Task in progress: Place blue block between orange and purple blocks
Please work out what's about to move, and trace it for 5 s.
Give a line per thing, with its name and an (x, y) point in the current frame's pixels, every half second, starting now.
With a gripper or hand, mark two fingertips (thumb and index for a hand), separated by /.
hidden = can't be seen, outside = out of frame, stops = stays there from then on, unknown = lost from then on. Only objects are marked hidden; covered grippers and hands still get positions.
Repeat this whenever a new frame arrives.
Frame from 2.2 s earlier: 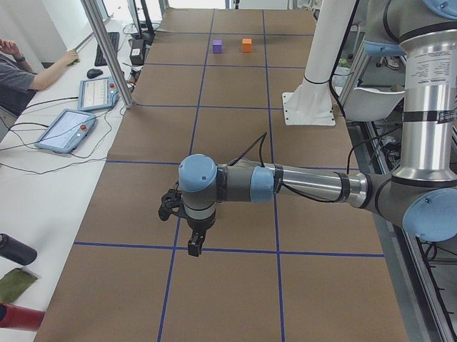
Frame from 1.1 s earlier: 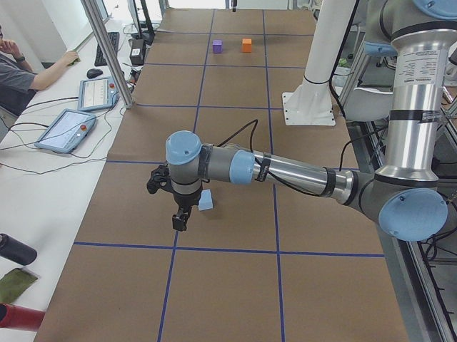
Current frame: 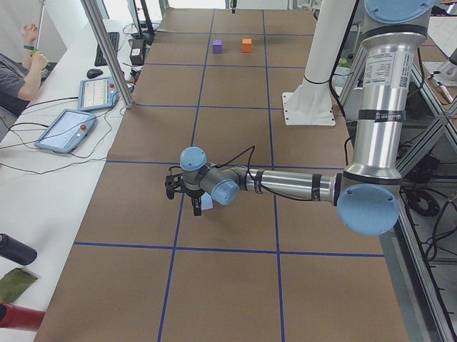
light blue block: (205, 199) (204, 198) (203, 197) (202, 194) (195, 161) (208, 137) (222, 113) (229, 103) (230, 105) hidden hidden
thin rod with green handle: (41, 30) (35, 32) (30, 34) (24, 36) (23, 32) (23, 32) (24, 34) (24, 34) (24, 34) (26, 34) (30, 34)
person's left hand: (36, 31)/(34, 24) (31, 31)/(28, 25) (26, 30)/(22, 25) (21, 29)/(15, 25) (17, 16)/(6, 11) (16, 17)/(7, 13) (15, 19)/(7, 15) (14, 19)/(8, 16) (14, 20)/(7, 16) (17, 21)/(10, 17) (21, 22)/(14, 19)
person's right hand: (40, 54)/(47, 60) (40, 51)/(47, 56) (39, 47)/(47, 52) (38, 44)/(46, 48) (33, 35)/(39, 40) stops
robot's left gripper: (197, 213)/(196, 194) (203, 209)/(202, 190) (208, 208)/(207, 191) (204, 200)/(205, 190) (198, 167)/(199, 158) (213, 126)/(215, 118) (230, 109)/(231, 103) (232, 109)/(233, 102) (227, 102)/(229, 91) (210, 113)/(216, 102) (186, 164)/(198, 149)
robot's right gripper: (233, 15)/(231, 10) (233, 15)/(231, 10) (233, 15)/(231, 10) (233, 15)/(232, 10) (234, 15)/(232, 10) (234, 15)/(232, 10) (234, 15)/(232, 10) (234, 15)/(232, 10) (233, 15)/(231, 10) (226, 22)/(225, 17) (221, 42)/(222, 37)

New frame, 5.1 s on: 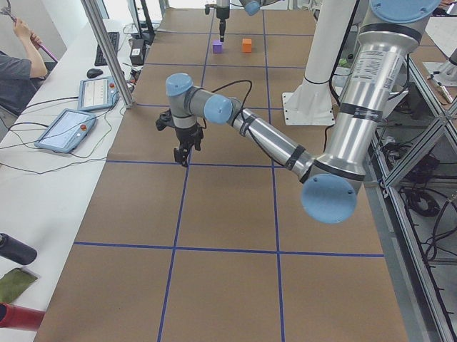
light blue block: hidden hidden hidden (230, 105) (230, 105) (229, 103) (226, 82) (222, 62) (219, 45) (225, 44) (230, 42)
person's left hand: (22, 23)/(15, 19) (22, 21)/(13, 18) (21, 19)/(12, 16) (21, 18)/(11, 15) (21, 19)/(12, 15) (22, 20)/(13, 16) (24, 23)/(16, 19) (27, 25)/(19, 22) (28, 28)/(21, 25) (21, 27)/(13, 24) (14, 26)/(6, 24)
person's right hand: (35, 36)/(40, 41) (35, 36)/(40, 42) (36, 36)/(41, 42) (36, 36)/(41, 43) (36, 36)/(42, 43) (37, 37)/(43, 44) (42, 40)/(48, 46) (48, 43)/(54, 48) (52, 46)/(59, 51) (53, 51)/(59, 55) (53, 56)/(60, 58)
robot's left gripper: (183, 181)/(196, 165) (188, 236)/(201, 212) (193, 243)/(205, 218) (193, 243)/(205, 218) (194, 244)/(206, 218) (195, 244)/(207, 219) (201, 248)/(210, 222) stops
robot's right gripper: (222, 49)/(222, 43) (225, 77)/(225, 68) (222, 99)/(222, 89) (223, 105)/(224, 94) (228, 108)/(228, 98) (231, 110)/(231, 101) (225, 100)/(225, 94) (220, 69)/(220, 64) (221, 47)/(222, 42) (229, 43)/(229, 39) (231, 46)/(231, 42)

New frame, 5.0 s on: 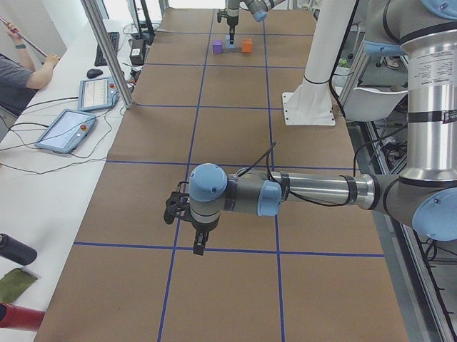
thin rod with green handle: (26, 40) (24, 40) (23, 40) (22, 38) (21, 36) (18, 33) (15, 30) (12, 31) (10, 33) (13, 28) (25, 25)
person's left hand: (14, 26)/(6, 24) (13, 26)/(5, 23) (12, 25)/(4, 23) (15, 26)/(7, 23) (18, 26)/(11, 23) (18, 27)/(10, 24) (18, 28)/(10, 25) (16, 29)/(8, 26) (13, 31)/(5, 27) (21, 33)/(15, 27) (30, 38)/(28, 31)
person's right hand: (53, 56)/(60, 58) (52, 58)/(58, 60) (50, 60)/(57, 62) (47, 58)/(55, 62) (44, 56)/(53, 61) (41, 55)/(45, 59) (38, 54)/(36, 57) (37, 55)/(36, 59) (36, 56)/(38, 62) (37, 53)/(40, 59) (43, 53)/(48, 59)
robot's right gripper: (231, 45)/(231, 42) (232, 47)/(232, 43) (232, 49)/(232, 44) (233, 38)/(232, 32) (232, 10)/(230, 4) (234, 0)/outside stops

